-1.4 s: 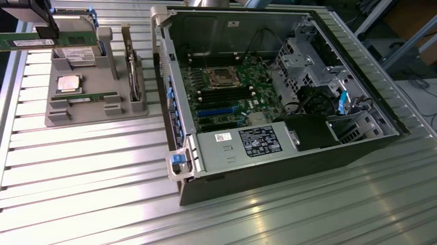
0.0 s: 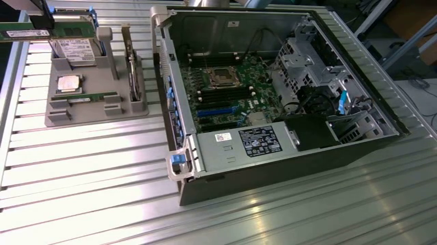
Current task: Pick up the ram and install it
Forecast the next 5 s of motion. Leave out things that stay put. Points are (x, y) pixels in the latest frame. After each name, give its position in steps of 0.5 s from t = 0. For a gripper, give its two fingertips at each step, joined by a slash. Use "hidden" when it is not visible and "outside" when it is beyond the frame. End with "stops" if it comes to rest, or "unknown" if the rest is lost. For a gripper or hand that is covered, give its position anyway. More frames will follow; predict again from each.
green RAM stick: (40, 31) (47, 31) (54, 31) (63, 31) (78, 31) (87, 31) (98, 31) (115, 31) (129, 31) (141, 30) (153, 30)
gripper: (53, 57)/(53, 58) (58, 57)/(57, 58) (65, 58)/(65, 58) (71, 58)/(71, 59) (81, 58)/(81, 59) (91, 59)/(91, 59) (98, 59)/(98, 60) (111, 60)/(111, 60) (121, 60)/(121, 61) (131, 61)/(131, 61) (142, 61)/(142, 62)

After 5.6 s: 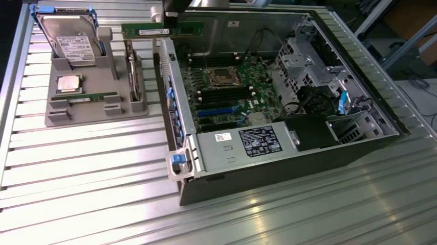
green RAM stick: (163, 30) (177, 30) (189, 30) (201, 30) (209, 30) (218, 30) (226, 30) (234, 30) (245, 30) (255, 30) (265, 30)
gripper: (152, 61)/(152, 62) (163, 62)/(163, 63) (175, 62)/(175, 63) (188, 63)/(188, 64) (197, 63)/(197, 64) (206, 64)/(206, 64) (216, 64)/(216, 65) (222, 65)/(222, 65) (234, 65)/(234, 66) (246, 66)/(246, 66) (254, 66)/(254, 67)

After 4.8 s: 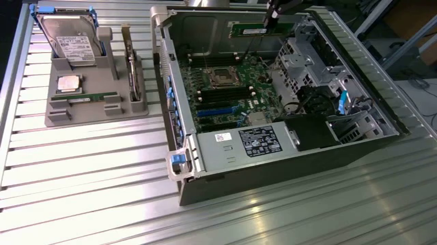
green RAM stick: (262, 30) (269, 30) (270, 31) (270, 31) (270, 31) (269, 33) (268, 35) (266, 37) (265, 40) (264, 42) (264, 44)
gripper: (251, 66)/(251, 67) (260, 67)/(261, 67) (262, 67)/(262, 68) (262, 67)/(262, 68) (262, 67)/(262, 68) (261, 69)/(262, 70) (261, 72)/(261, 73) (260, 75)/(260, 75) (259, 77)/(260, 78) (259, 79)/(259, 80) (259, 81)/(259, 81)

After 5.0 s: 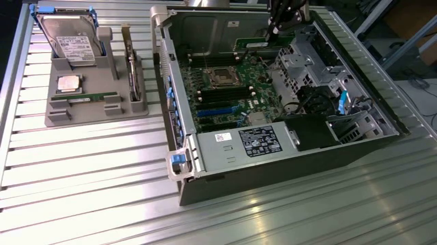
green RAM stick: (264, 44) (263, 46) (262, 48) (261, 50) (260, 52) (259, 54) (259, 55) (258, 57) (257, 58) stops
gripper: (259, 81)/(259, 81) (258, 83)/(258, 84) (258, 85)/(258, 86) (257, 87)/(257, 88) (256, 90)/(257, 91) (256, 92)/(256, 93) (255, 94)/(256, 95) (255, 95)/(255, 96) stops

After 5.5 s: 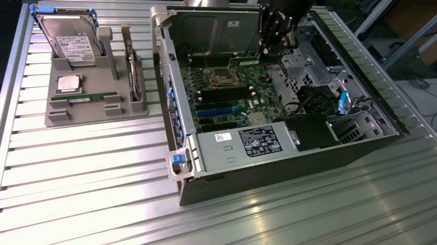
green RAM stick: (255, 61) (255, 63) (254, 64) (254, 66) (253, 67) (252, 68) (252, 69) (251, 70) stops
gripper: (254, 100)/(254, 101) (254, 102)/(254, 102) (253, 103)/(253, 104) (253, 105)/(253, 105) (253, 106)/(253, 107) (252, 108)/(252, 109) (252, 109)/(252, 110) (252, 110)/(252, 111) stops

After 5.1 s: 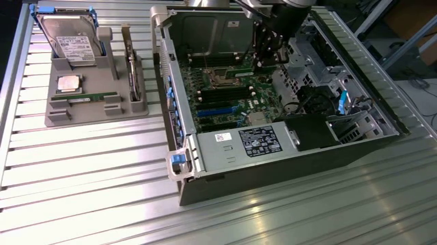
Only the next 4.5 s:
green RAM stick: (250, 73) (250, 74) (250, 74) (249, 75) (249, 76) (248, 76) (247, 77) (244, 79) (241, 83) (237, 86)
gripper: (251, 113)/(251, 114) (251, 114)/(251, 115) (251, 115)/(251, 115) (250, 115)/(251, 116) (250, 116)/(250, 116) (250, 116)/(250, 117) (249, 117)/(249, 118) (246, 119)/(246, 119) (243, 122)/(243, 123) (240, 126)/(240, 127)

